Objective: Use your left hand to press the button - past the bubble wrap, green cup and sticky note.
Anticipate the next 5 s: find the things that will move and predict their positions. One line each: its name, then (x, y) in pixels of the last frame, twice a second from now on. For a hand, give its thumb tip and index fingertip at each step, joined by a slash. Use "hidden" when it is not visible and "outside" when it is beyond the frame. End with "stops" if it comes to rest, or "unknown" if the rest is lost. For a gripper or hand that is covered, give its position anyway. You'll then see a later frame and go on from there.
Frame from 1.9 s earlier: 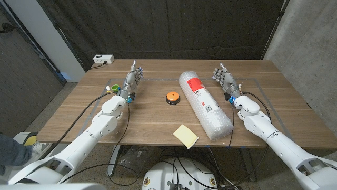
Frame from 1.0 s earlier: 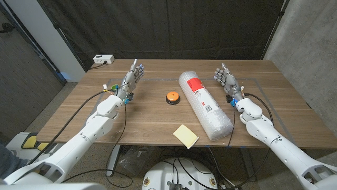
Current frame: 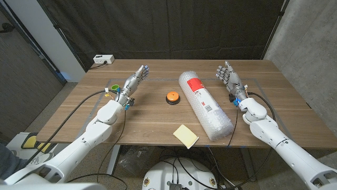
left robot hand: (143, 66)/(146, 66) (145, 69)/(148, 67) (151, 75)/(152, 68) (160, 84)/(158, 72) (166, 91)/(162, 75) (171, 95)/(166, 78) (174, 97)/(169, 81) (176, 98)/(171, 85) (178, 100)/(172, 88) (179, 101)/(173, 91) (180, 102)/(174, 94)

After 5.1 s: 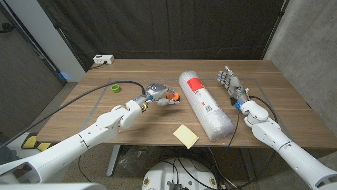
robot's left hand: (177, 98) (178, 99) (177, 100) (177, 102) (176, 104) (176, 105) (175, 105) (174, 105) (173, 102) (173, 98) (173, 95)

